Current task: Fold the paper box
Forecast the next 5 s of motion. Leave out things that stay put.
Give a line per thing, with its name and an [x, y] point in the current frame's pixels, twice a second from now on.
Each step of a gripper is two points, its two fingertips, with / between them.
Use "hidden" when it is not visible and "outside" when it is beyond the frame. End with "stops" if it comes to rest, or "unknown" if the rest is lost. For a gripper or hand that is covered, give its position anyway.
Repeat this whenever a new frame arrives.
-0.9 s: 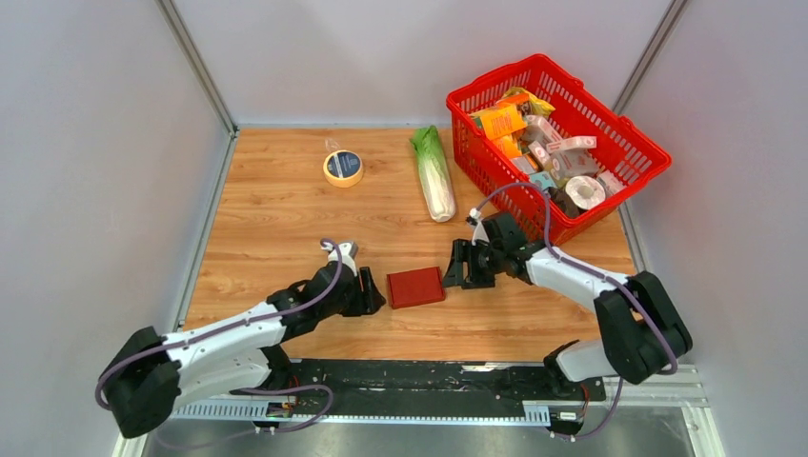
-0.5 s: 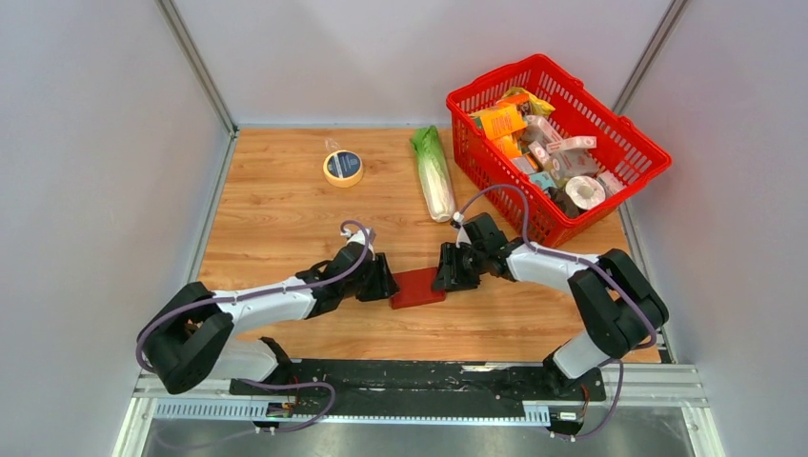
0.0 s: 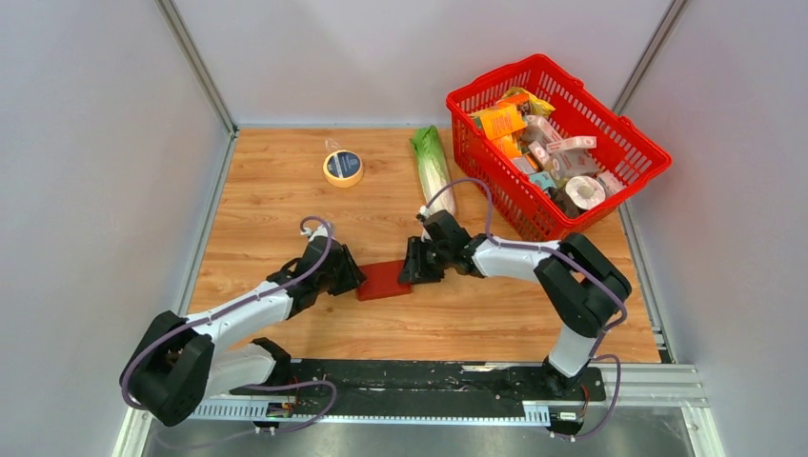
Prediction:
red paper box: [383, 279] [381, 241] [379, 203] [325, 218] [290, 196] [283, 198] [283, 197] [283, 194] [287, 177] [292, 159] [296, 149]
robot's left gripper: [356, 280]/[365, 277] [352, 227]/[359, 224] [357, 203]/[363, 201] [301, 225]/[306, 221] [265, 191]/[270, 187] [250, 196]/[264, 185] [279, 240]/[285, 222] [282, 216]/[281, 202] [285, 190]/[284, 183] [290, 172]/[289, 165] [288, 162]/[287, 153]
robot's right gripper: [399, 279]/[410, 280] [389, 225]/[400, 226] [391, 198]/[402, 200] [335, 210]/[346, 210] [302, 200]/[315, 200] [292, 186]/[315, 184] [332, 181]/[359, 179] [355, 181]/[381, 180] [362, 176]/[388, 176] [371, 175]/[395, 176] [375, 171]/[400, 174]

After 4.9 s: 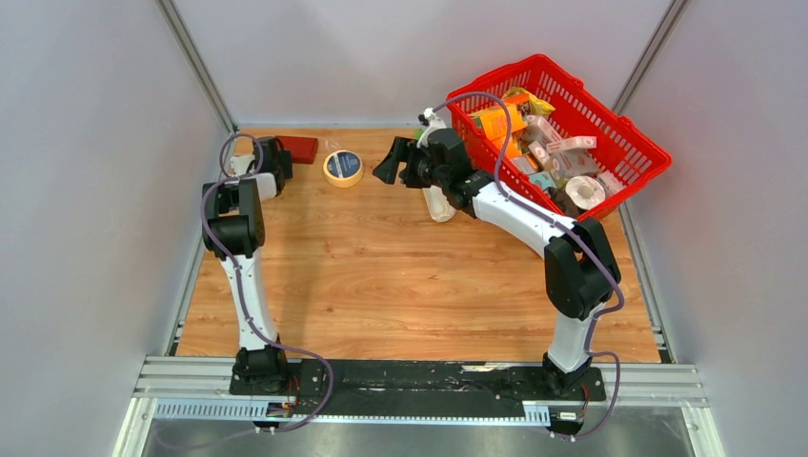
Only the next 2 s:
robot's left gripper: [288, 163]/[287, 154] [294, 161]/[293, 152] [299, 165]/[296, 150] [297, 193]/[299, 178] [336, 205]/[348, 206]
robot's right gripper: [376, 171]/[400, 173] [375, 171]/[399, 174] [378, 170]/[401, 173] [398, 185]/[428, 187] [494, 246]/[531, 242]

